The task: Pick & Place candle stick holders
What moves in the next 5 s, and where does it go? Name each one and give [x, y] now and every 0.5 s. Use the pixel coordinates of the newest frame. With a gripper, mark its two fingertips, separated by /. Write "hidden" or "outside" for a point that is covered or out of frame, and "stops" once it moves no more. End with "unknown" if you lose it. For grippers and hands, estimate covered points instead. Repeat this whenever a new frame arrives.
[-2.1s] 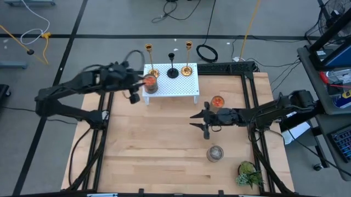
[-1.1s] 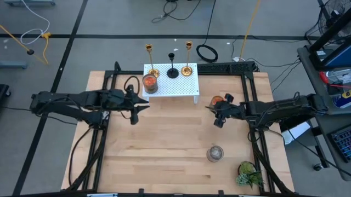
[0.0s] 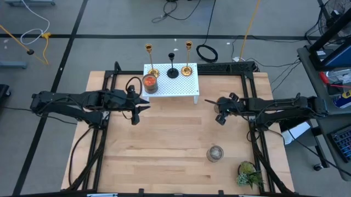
orange candle in glass jar: [220, 106] [207, 112] [188, 109] [175, 101] [174, 87] [175, 85] [177, 84] [176, 85] [175, 85] [172, 84] [170, 83]
robot's right gripper: [217, 107]/[218, 107] [206, 114]/[206, 114] [191, 125]/[191, 125] [175, 104]/[175, 104] [175, 90]/[175, 90] [176, 88]/[176, 88] [174, 86]/[174, 85] [171, 87]/[171, 83] [179, 91]/[179, 86] stops

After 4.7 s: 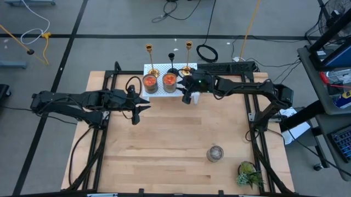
gray candle in glass jar: [215, 154] [215, 154] [218, 155] [222, 157] [226, 161] [231, 167] [230, 166] [229, 164] [226, 160] [217, 150] [204, 133]
robot's right gripper: [176, 87]/[177, 83] [182, 101]/[182, 96] [190, 133]/[190, 128] [201, 146]/[202, 142] [213, 166]/[214, 162] [219, 172]/[220, 168] [229, 175]/[231, 172] [224, 174]/[226, 170] [225, 168]/[226, 168] [218, 158]/[218, 158] [210, 140]/[210, 140]

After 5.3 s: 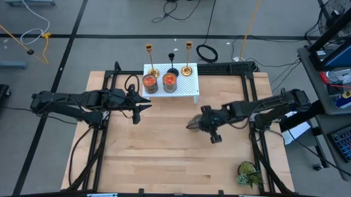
gray candle in glass jar: [196, 123] [188, 97] [189, 86] [190, 84] [190, 80] [190, 83] stops
robot's right gripper: [201, 129]/[201, 129] [192, 103]/[192, 103] [193, 91]/[193, 91] [193, 89]/[193, 89] [193, 86]/[193, 86] [195, 87]/[194, 87] [196, 88]/[196, 88] [194, 86]/[194, 86] [190, 86]/[190, 85] stops

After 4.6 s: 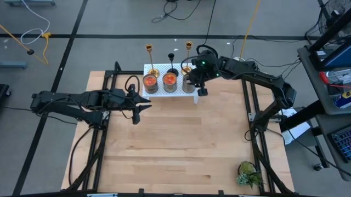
robot's left gripper: [151, 101]/[151, 105] [143, 94]/[145, 98] [133, 93]/[134, 96] [135, 101]/[135, 101] [134, 103]/[135, 103] [133, 104]/[134, 105] [137, 109]/[137, 109] [138, 114]/[138, 114] stops
robot's right gripper: [187, 84]/[187, 80] [193, 89]/[192, 85] [208, 102]/[208, 102] [215, 109]/[215, 109] [220, 107]/[220, 107] stops

